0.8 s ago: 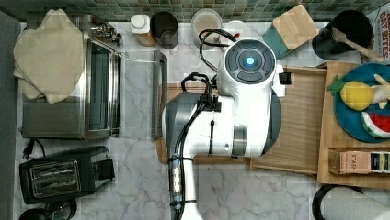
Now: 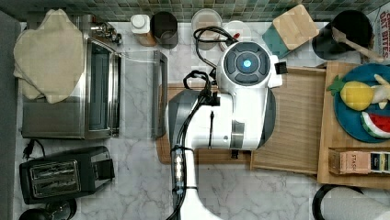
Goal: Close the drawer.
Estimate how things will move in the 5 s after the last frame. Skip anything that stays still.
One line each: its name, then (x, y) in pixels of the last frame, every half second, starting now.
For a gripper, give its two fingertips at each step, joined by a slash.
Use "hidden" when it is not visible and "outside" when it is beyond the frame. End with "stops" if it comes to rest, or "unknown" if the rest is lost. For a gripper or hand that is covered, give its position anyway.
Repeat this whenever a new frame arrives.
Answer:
wooden drawer with black handle: (290, 119) (290, 119) (290, 119) (290, 119) (290, 119) (298, 119) (331, 121) (353, 122) (357, 122) stops
gripper: (235, 89)/(230, 86) (225, 92)/(220, 90) (227, 110)/(223, 107) (235, 106)/(230, 105) (239, 106)/(234, 105) (246, 107)/(242, 107) (274, 109)/(270, 109) (309, 113)/(304, 112) stops

